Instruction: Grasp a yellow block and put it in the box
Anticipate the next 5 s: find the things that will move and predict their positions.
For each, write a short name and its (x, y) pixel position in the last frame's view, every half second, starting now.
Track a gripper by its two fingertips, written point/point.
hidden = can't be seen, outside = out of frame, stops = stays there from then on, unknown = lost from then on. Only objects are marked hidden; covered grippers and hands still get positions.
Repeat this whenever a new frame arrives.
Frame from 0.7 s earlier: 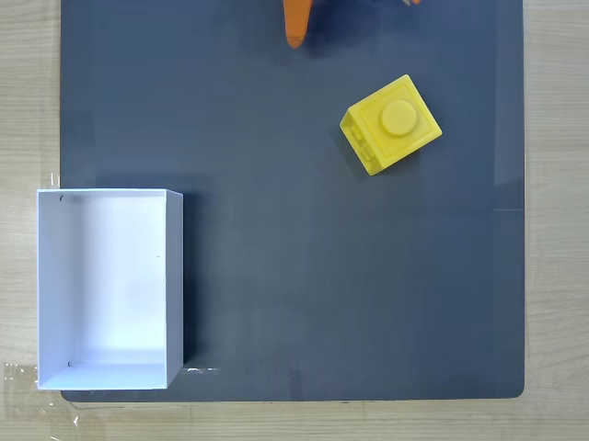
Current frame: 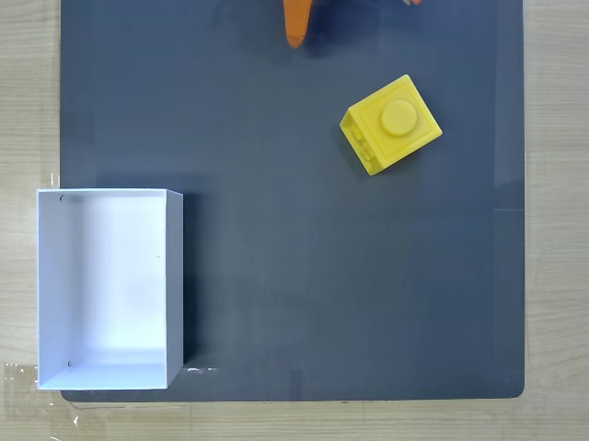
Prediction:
yellow block: (390, 125) (390, 125) (390, 125) (390, 125) (390, 125) (405, 148) (423, 177) (156, 384) (82, 330) (95, 310) (92, 305)
gripper: (297, 48)/(297, 48) (298, 46)/(298, 46) (369, 36)/(372, 40) (382, 45)/(452, 120) (372, 93)/(426, 157) (369, 105)/(406, 150) (411, 166)/(445, 198) (176, 353)/(168, 417) (120, 316)/(105, 362) (120, 294)/(102, 350) (121, 293)/(102, 363)

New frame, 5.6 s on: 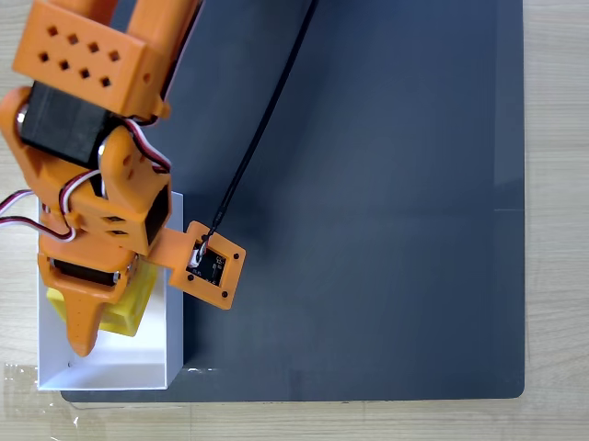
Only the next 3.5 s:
yellow block: (102, 290) (106, 297) (109, 302) stops
gripper: (133, 274)/(116, 342) (132, 272)/(112, 365) (138, 265)/(118, 363) (144, 261)/(127, 372) (185, 234)/(202, 417) outside (328, 42)/(328, 42) (296, 47)/(297, 47)

